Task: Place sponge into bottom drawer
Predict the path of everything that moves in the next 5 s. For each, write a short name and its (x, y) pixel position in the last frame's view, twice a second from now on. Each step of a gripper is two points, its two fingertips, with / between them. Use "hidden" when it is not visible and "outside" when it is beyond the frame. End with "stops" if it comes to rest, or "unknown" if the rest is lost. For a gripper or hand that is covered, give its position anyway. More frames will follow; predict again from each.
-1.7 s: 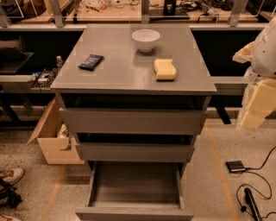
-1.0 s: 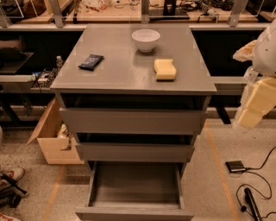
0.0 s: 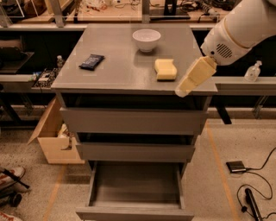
yellow sponge: (165, 70) (165, 70) (165, 70) (165, 70) (165, 70) (165, 70) (165, 70) (166, 70) (170, 68) (173, 75) (173, 86)
robot gripper: (179, 94)/(202, 47) (172, 86)/(198, 45) (164, 82)/(193, 45) (157, 78)/(188, 46) (151, 76)/(183, 53) (147, 77)/(182, 59) (150, 77)/(178, 64) (155, 75)/(174, 66) (160, 73)/(174, 63) (164, 80)/(176, 70) (164, 93)/(173, 80)

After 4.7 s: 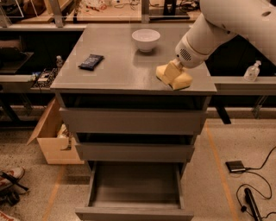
yellow sponge: (174, 77) (172, 91) (170, 106) (167, 123) (161, 145) (159, 152) (154, 164) (151, 174) (144, 183) (140, 189) (139, 190)
robot gripper: (165, 82)/(176, 72) (164, 98)/(172, 84) (163, 113)/(169, 97) (160, 132)/(164, 112) (155, 154)/(157, 133) (154, 162)/(154, 141) (151, 174)/(149, 154) (148, 184)/(145, 164) (142, 193)/(139, 173) (138, 198)/(135, 179) (137, 199)/(134, 181)

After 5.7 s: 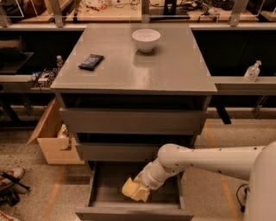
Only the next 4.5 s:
yellow sponge: (136, 190) (136, 191) (137, 191) (139, 190) (139, 190) (139, 190) (139, 190) (138, 192) (140, 194) (141, 196)
robot gripper: (134, 199)/(132, 181) (133, 199)/(133, 182) (134, 197)/(135, 182) (135, 196)/(137, 181) (135, 196)/(138, 182) (134, 195)/(138, 182) (134, 196)/(138, 182) (133, 197)/(140, 181) (134, 199)/(147, 176) (134, 201)/(152, 173)

